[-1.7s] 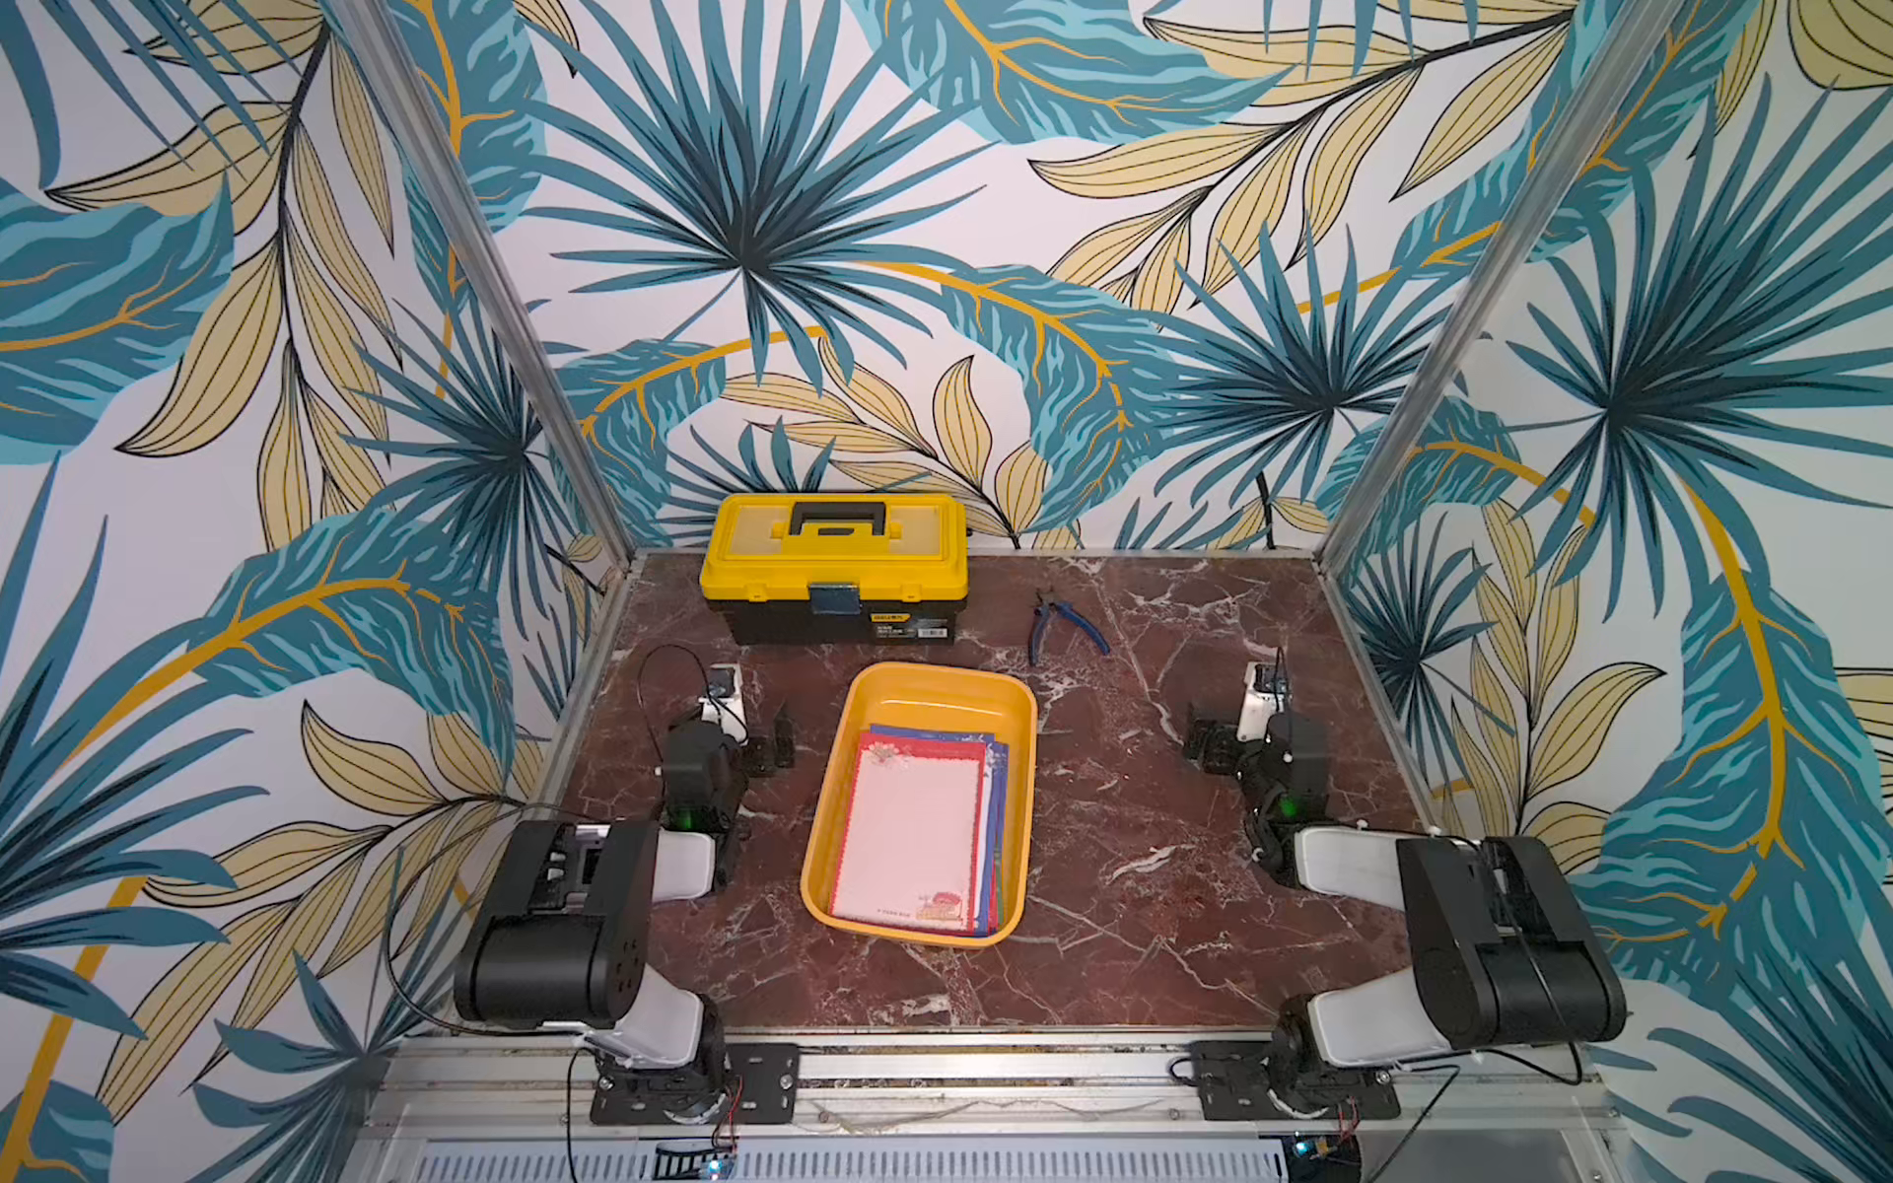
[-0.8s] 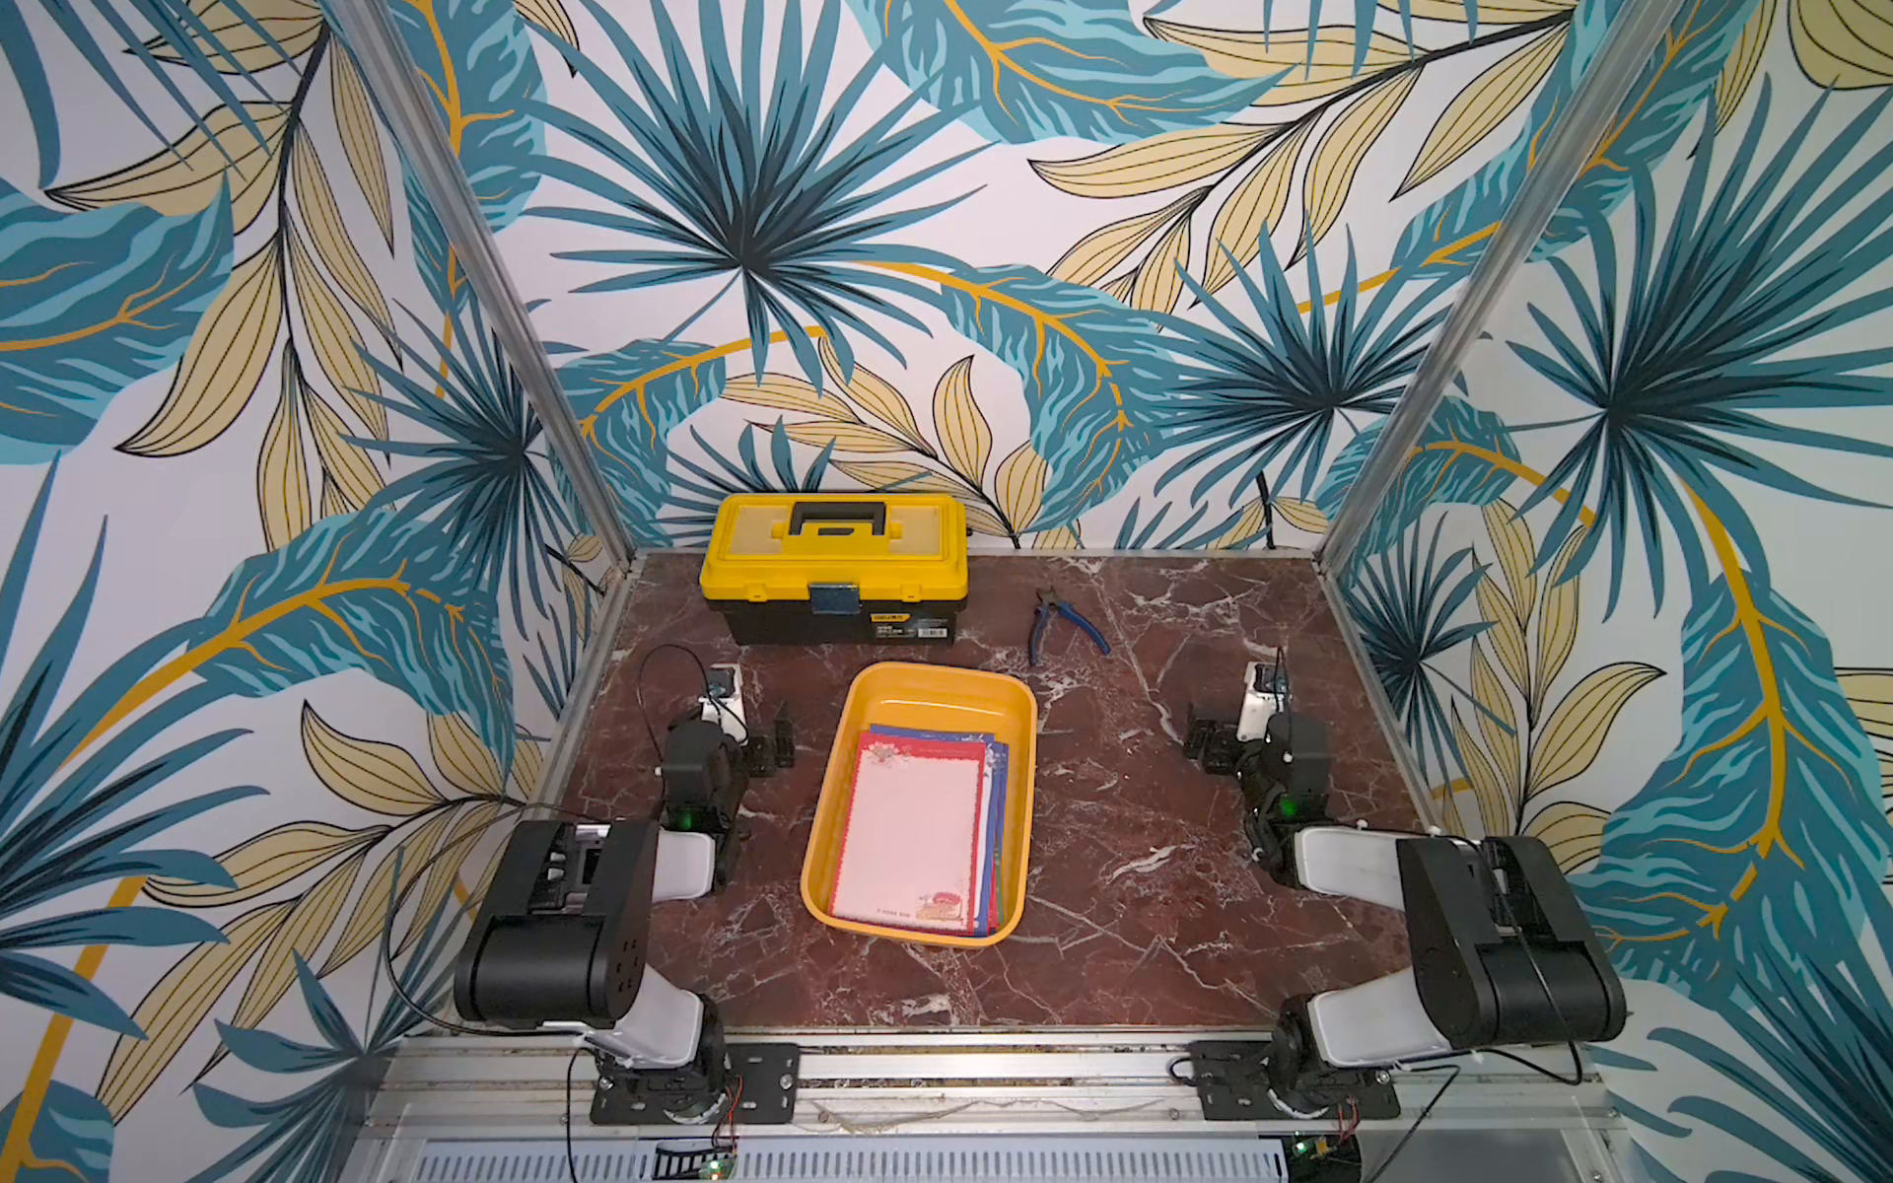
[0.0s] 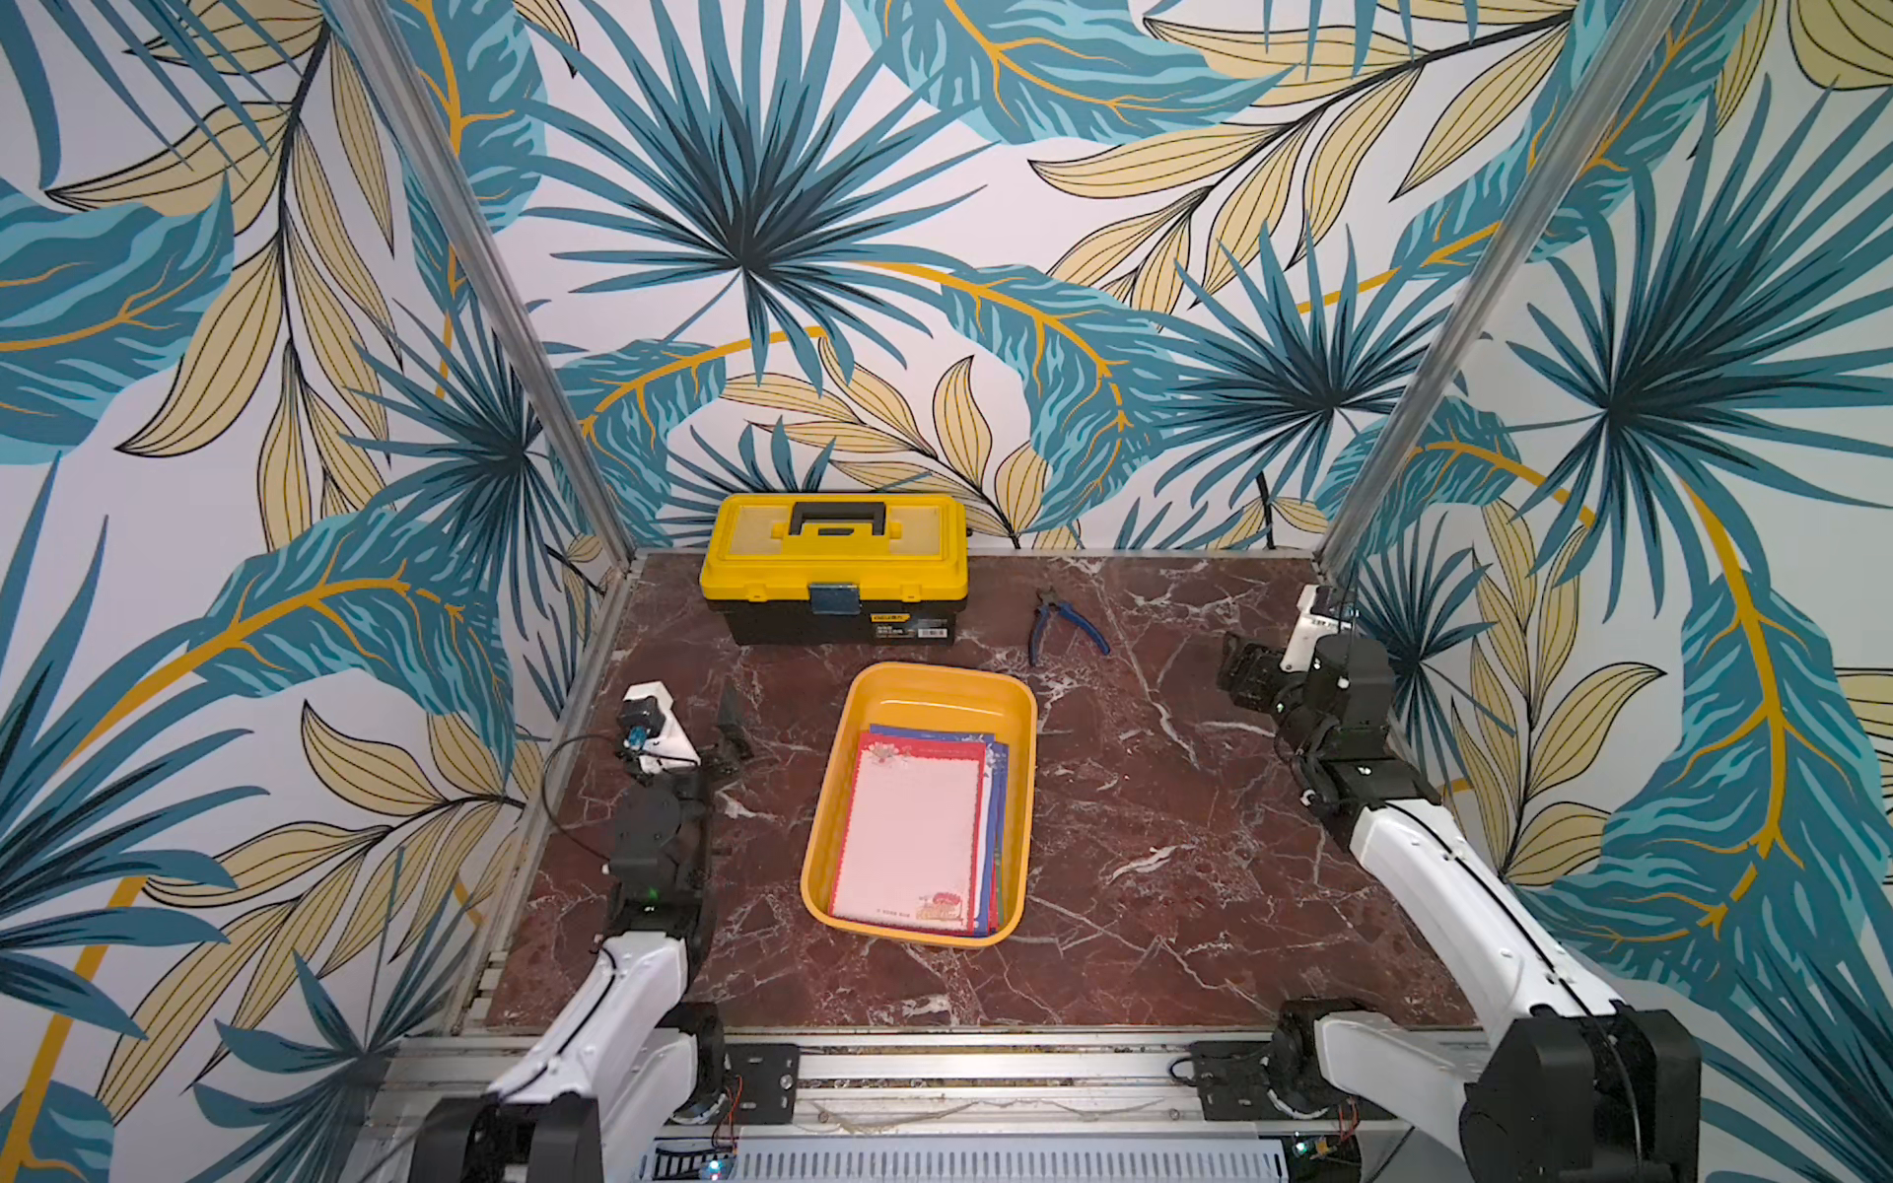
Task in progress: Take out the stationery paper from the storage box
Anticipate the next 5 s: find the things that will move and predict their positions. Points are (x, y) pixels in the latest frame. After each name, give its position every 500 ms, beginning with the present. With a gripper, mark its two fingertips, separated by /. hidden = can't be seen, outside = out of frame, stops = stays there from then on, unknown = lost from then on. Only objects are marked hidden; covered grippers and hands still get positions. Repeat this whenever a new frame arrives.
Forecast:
robot's left gripper: (659, 691)/(727, 680) (712, 645)/(765, 648) (744, 624)/(793, 621) (751, 623)/(806, 625) (796, 655)/(840, 664) (831, 704)/(864, 710) (851, 759)/(887, 760) (855, 788)/(901, 789) (850, 799)/(900, 801) stops
robot's right gripper: (1228, 636)/(1282, 651) (1097, 680)/(1146, 685) (1079, 670)/(1127, 673) (1060, 672)/(1108, 672) (1040, 695)/(1083, 689) (1025, 738)/(1064, 727) (995, 777)/(1033, 767) (1007, 802)/(1045, 792) stops

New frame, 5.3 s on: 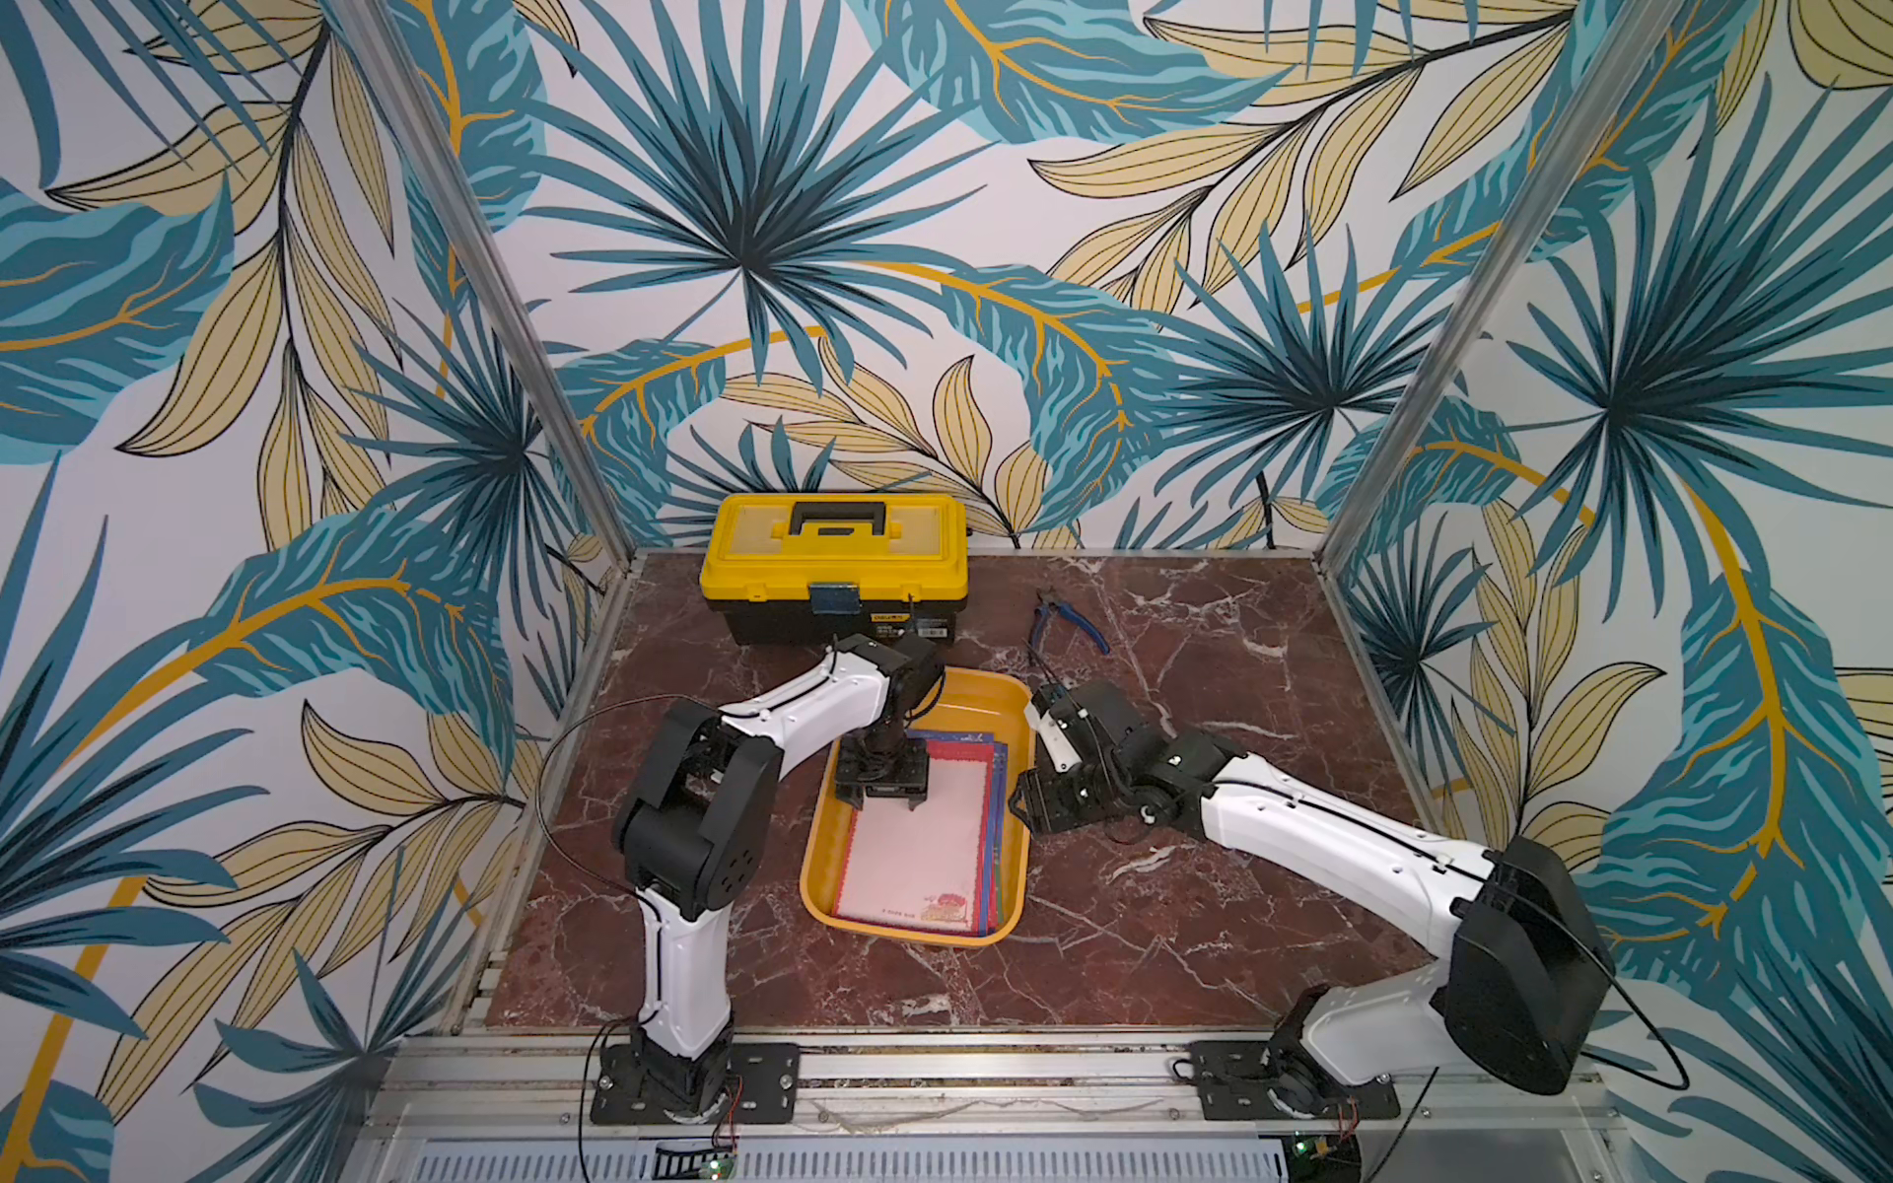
red-bordered stationery paper: (917, 831) (917, 831) (918, 831) (921, 832) (926, 834) (929, 834) (950, 831) (954, 829) stops
robot's left gripper: (864, 806)/(911, 807) (855, 803)/(908, 805) (855, 802)/(907, 805) (858, 806)/(906, 809) (859, 807)/(910, 810) (865, 812)/(907, 815) (888, 810)/(914, 810) (894, 815)/(921, 812) (913, 810)/(936, 805) stops

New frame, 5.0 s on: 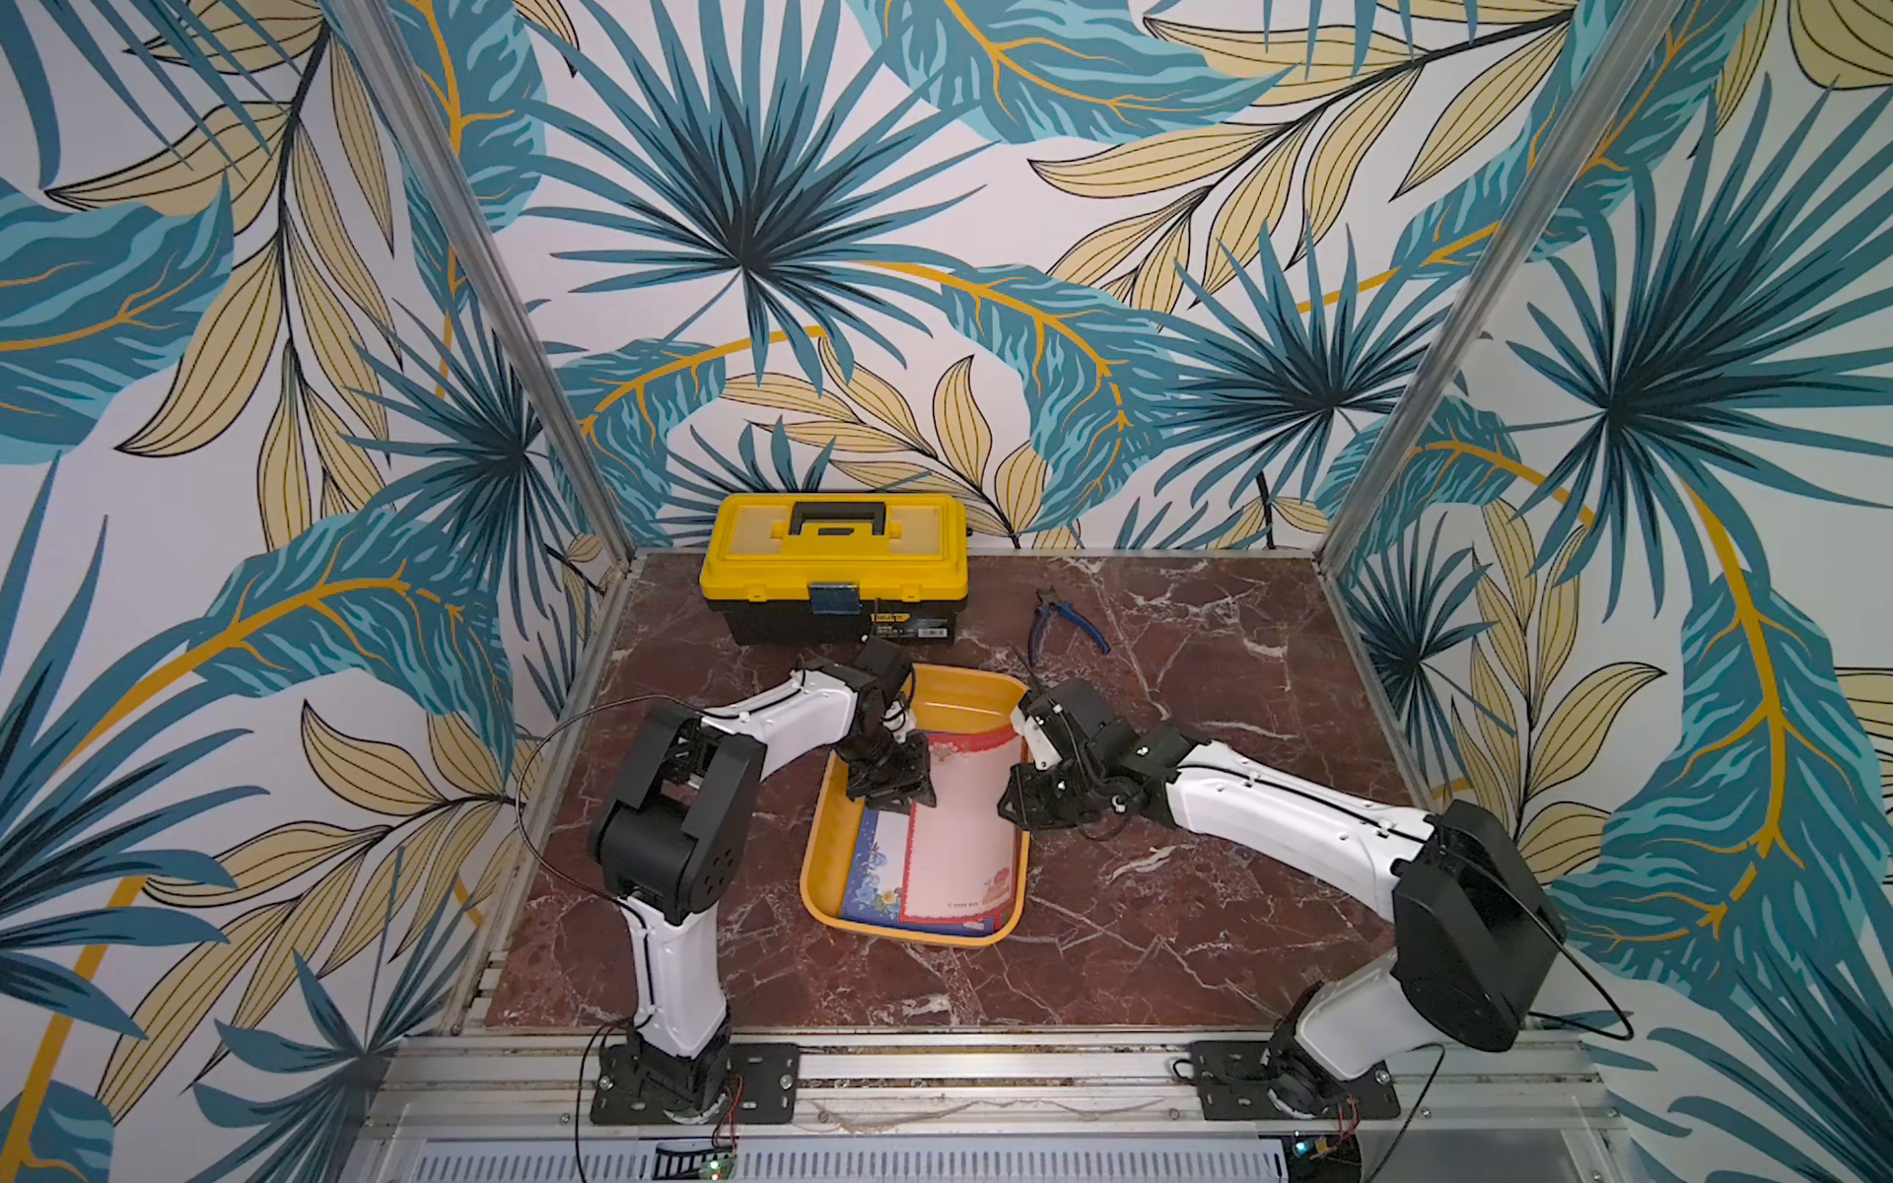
red-bordered stationery paper: (964, 825) (964, 822) (974, 822) (976, 819) (981, 814) (1017, 774) (1078, 767) (1106, 791) (1135, 803) stops
robot's left gripper: (914, 810)/(937, 804) (918, 809)/(940, 803) (925, 808)/(947, 801) (927, 806)/(950, 798) (925, 804)/(948, 796) (909, 769)/(946, 757) (895, 681)/(934, 682) (937, 637)/(977, 659) (948, 648)/(988, 672) (950, 658)/(990, 679) (945, 667)/(986, 686)
robot's right gripper: (1000, 810)/(1016, 809) (993, 805)/(1013, 804) (997, 811)/(1022, 810) (1005, 813)/(1022, 812) (1016, 814)/(1017, 814) (1030, 777)/(1030, 777) (1109, 766)/(1109, 766) (1137, 792)/(1137, 792) (1179, 806)/(1179, 806) (1198, 799)/(1198, 799) (1199, 785)/(1230, 787)

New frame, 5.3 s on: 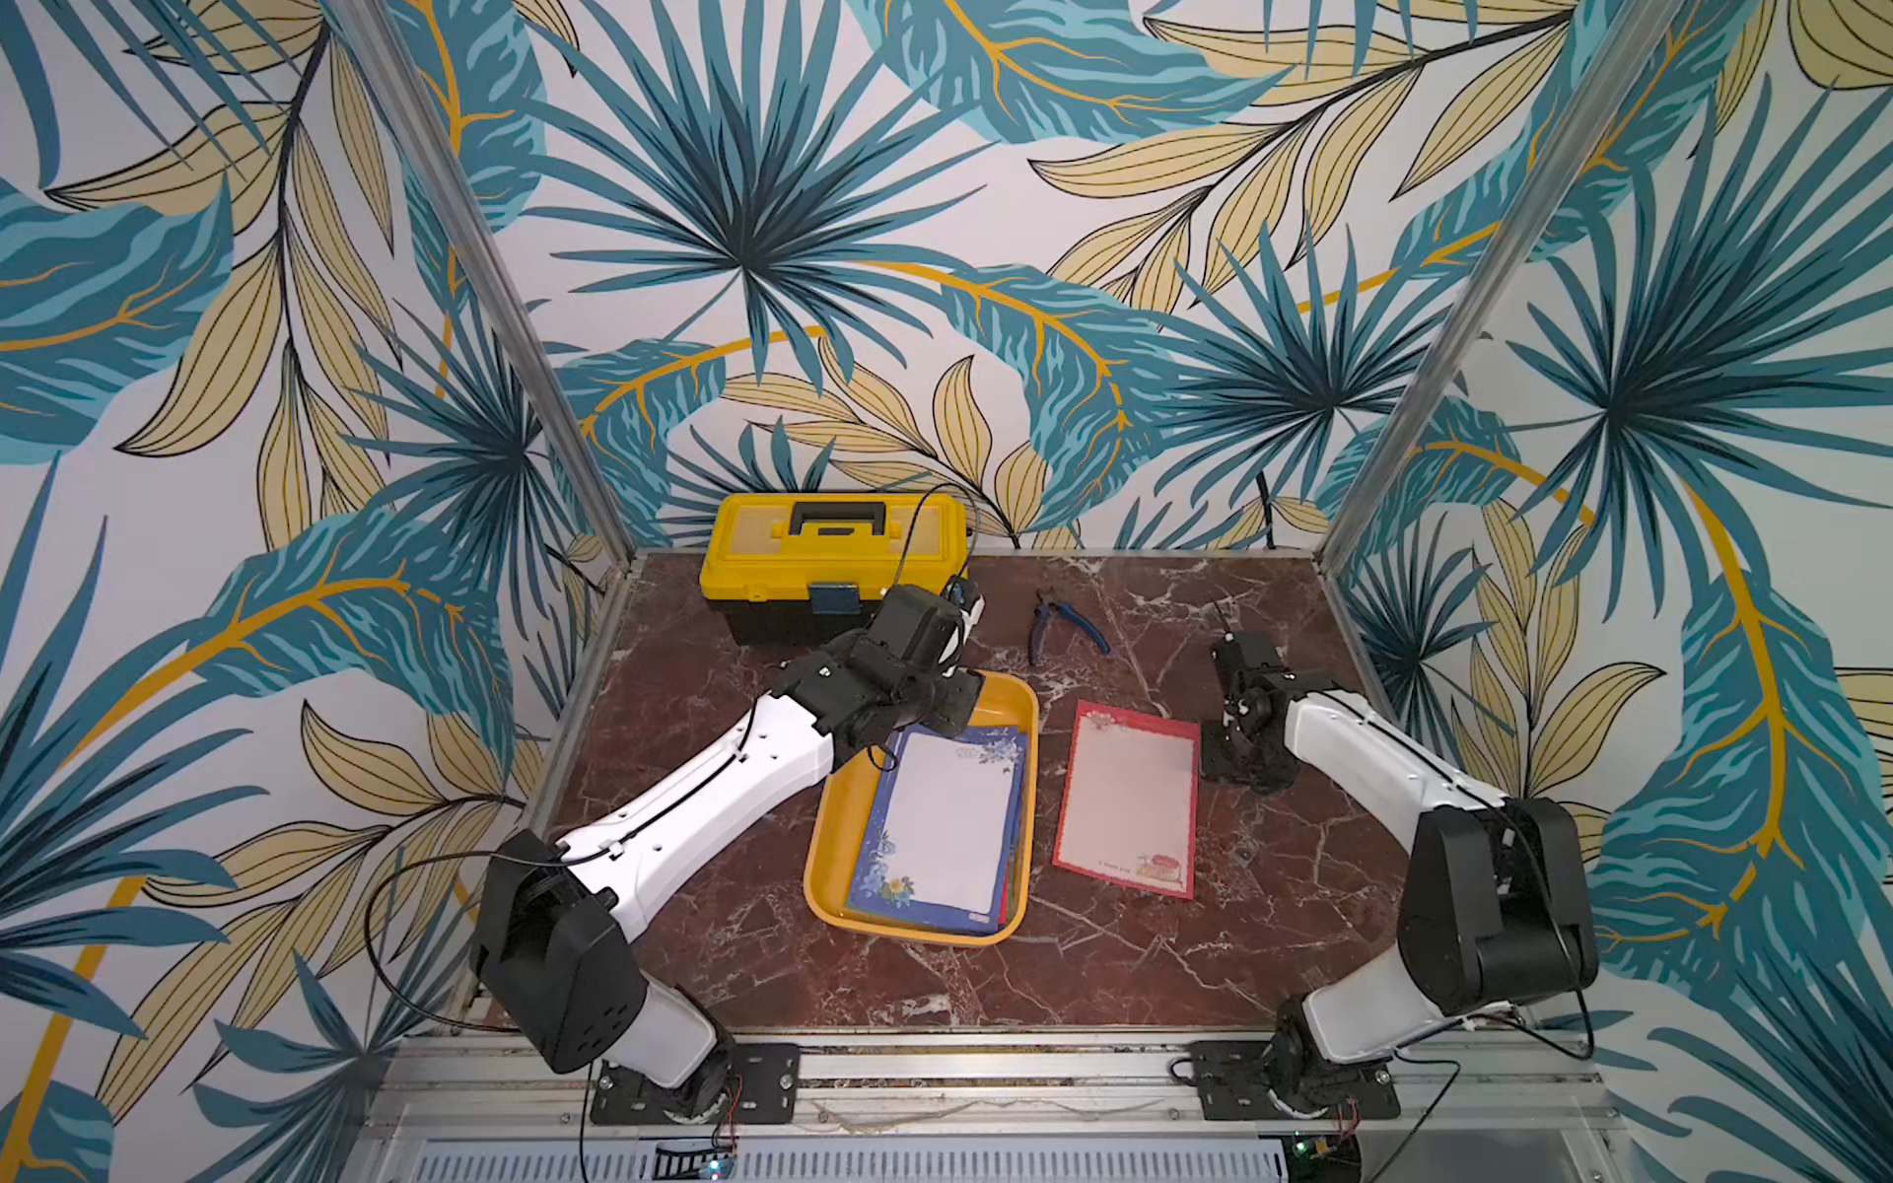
robot's left gripper: (937, 672)/(978, 692) (914, 685)/(955, 699) (895, 740)/(931, 743) (890, 765)/(924, 766) (886, 780)/(920, 782) (884, 786)/(919, 787) (889, 790)/(922, 791) (894, 792)/(926, 791) (900, 794)/(931, 792) (902, 790)/(932, 787) (916, 783)/(943, 777)
robot's right gripper: (1213, 770)/(1256, 773) (1141, 767)/(1175, 768) (1054, 766)/(1078, 767) (1021, 783)/(1043, 783) (1016, 790)/(1038, 790) (1015, 794)/(1036, 793) (1015, 793)/(1028, 793) (1011, 792)/(1021, 792) stops

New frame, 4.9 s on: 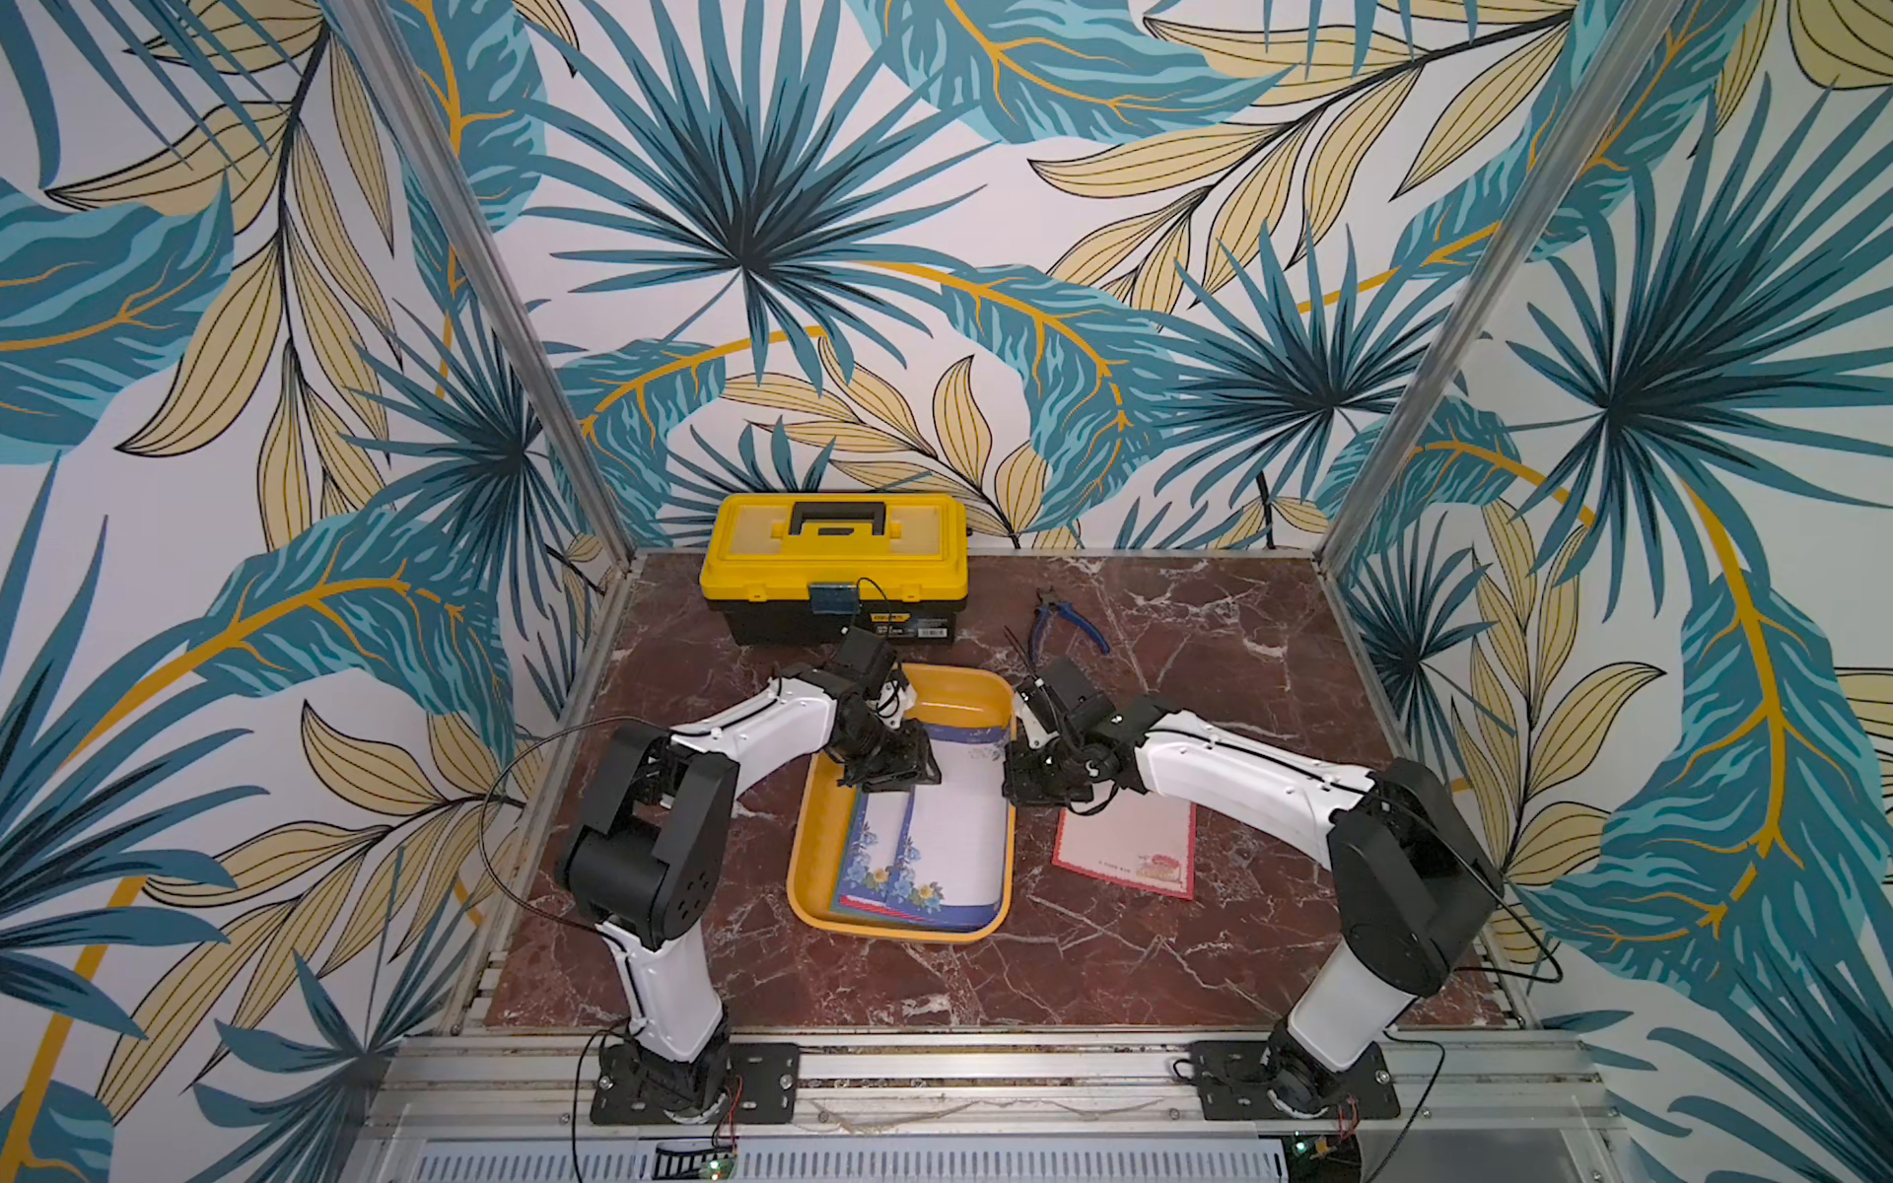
blue-bordered stationery paper: (950, 822) (950, 822) (950, 815) (952, 799) (973, 702) (1014, 652) (1040, 668) (1053, 668) (1064, 667) (1062, 677) (1074, 704)
robot's left gripper: (913, 785)/(940, 779) (918, 788)/(945, 781) (927, 784)/(932, 782) (923, 759)/(924, 758) (941, 663)/(942, 663) (996, 649)/(996, 649) (999, 648)/(999, 648) (1000, 650)/(1000, 650) (1001, 640)/(1001, 641) (980, 625)/(1009, 652) (943, 615)/(991, 644)
robot's right gripper: (1005, 791)/(1013, 792) (1001, 791)/(1010, 791) (1001, 789)/(1011, 790) (998, 763)/(1038, 761) (1034, 705)/(1087, 692) (1057, 684)/(1107, 654) (1083, 678)/(1117, 638) (1075, 673)/(1078, 648) (1078, 660)/(1078, 657) (1077, 667)/(1077, 667) (1088, 696)/(1088, 696)

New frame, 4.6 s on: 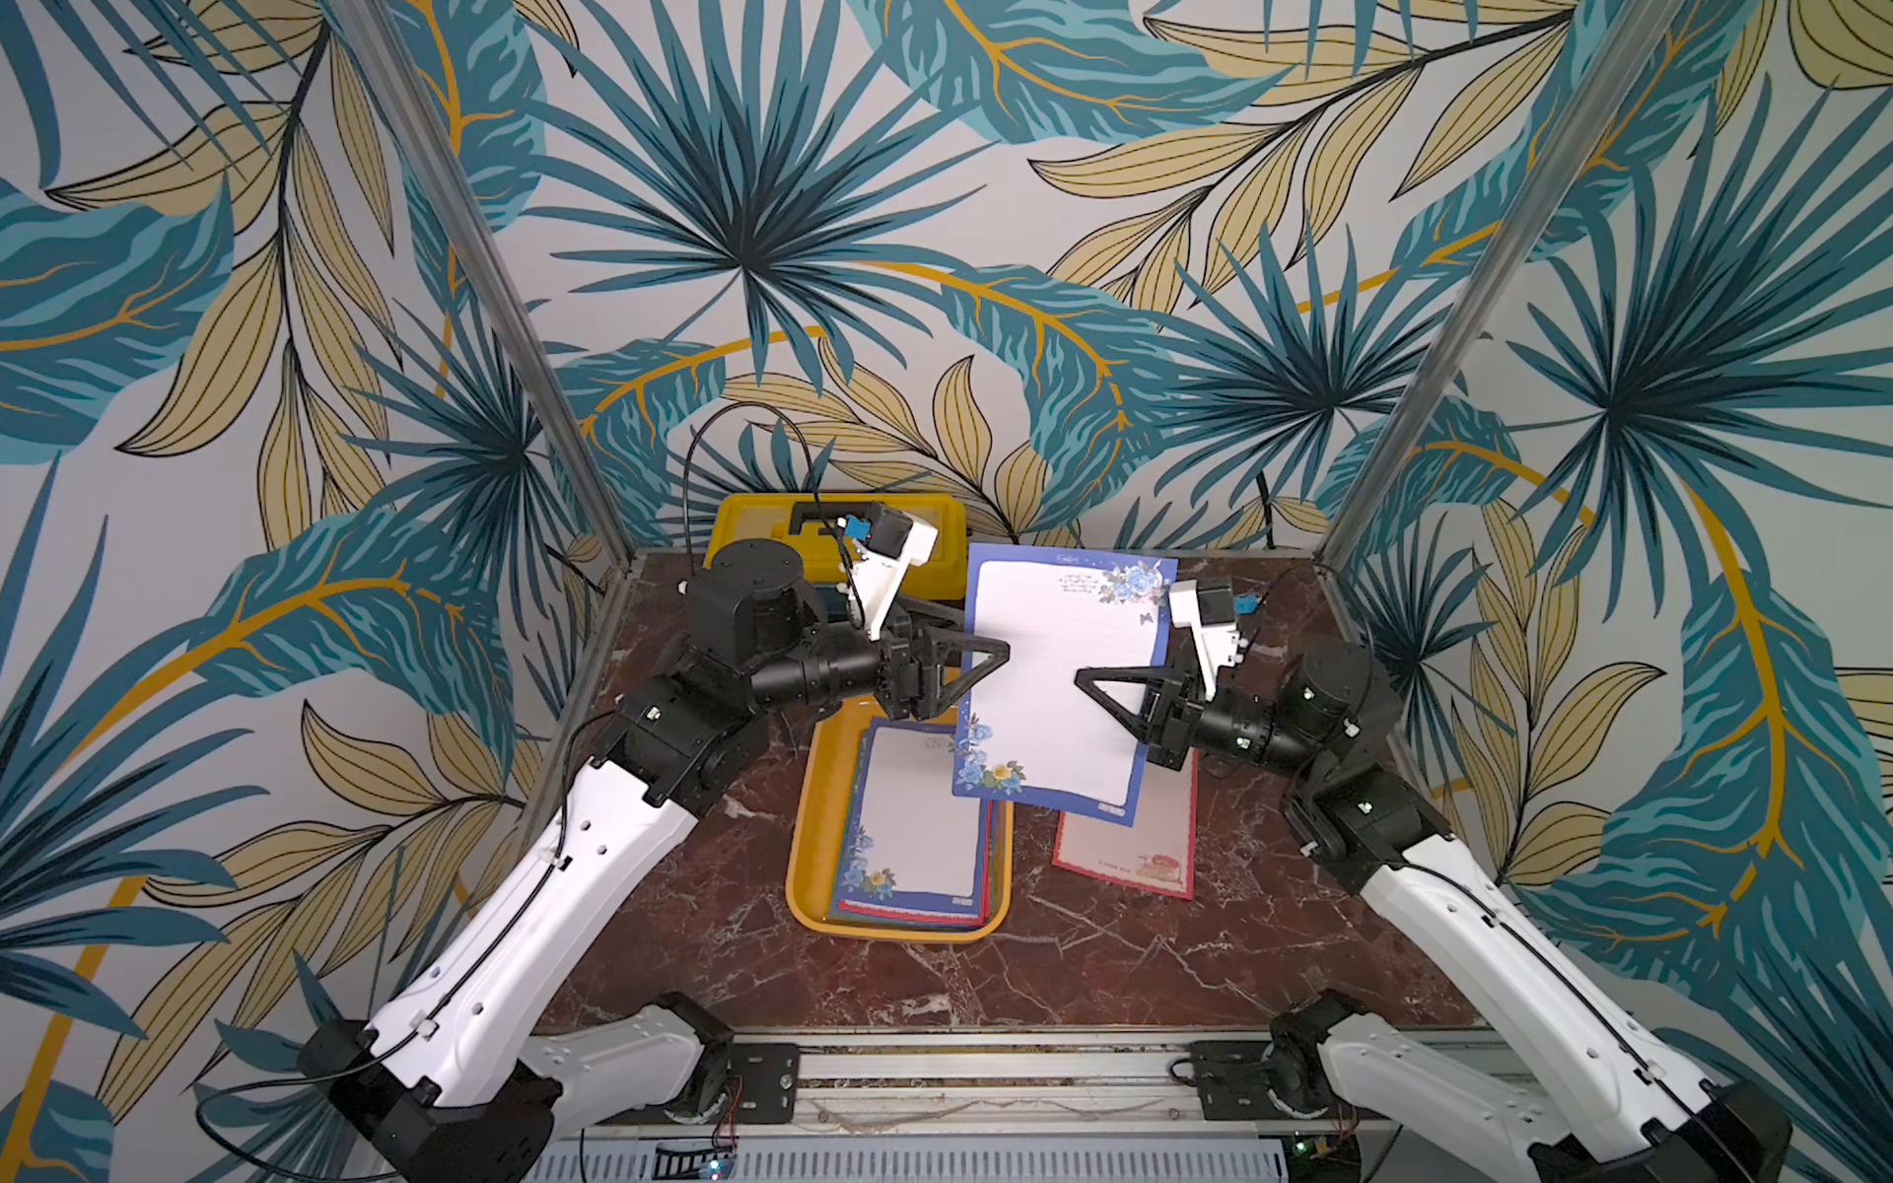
blue-bordered stationery paper: (1062, 680) (1077, 710) (1089, 737) (1110, 746) (1127, 759) (1126, 777) (1122, 795) (1126, 799) stops
robot's left gripper: (973, 621)/(1006, 650) (929, 617)/(980, 644) (884, 621)/(942, 635) (882, 637)/(939, 646) (885, 647)/(942, 653) (886, 656)/(942, 659) (889, 661)/(944, 662) (894, 664)/(948, 664) (894, 670)/(948, 669) (890, 676)/(943, 674) (879, 705)/(930, 702)
robot's right gripper: (1078, 673)/(1078, 673) (1089, 704)/(1089, 704) (1091, 736)/(1091, 736) (1110, 731)/(1110, 731) (1127, 738)/(1127, 738) (1129, 756)/(1129, 756) (1138, 776)/(1138, 776) (1146, 780)/(1149, 781) (1155, 775)/(1186, 789) (1187, 755)/(1229, 771) (1170, 734)/(1208, 743)

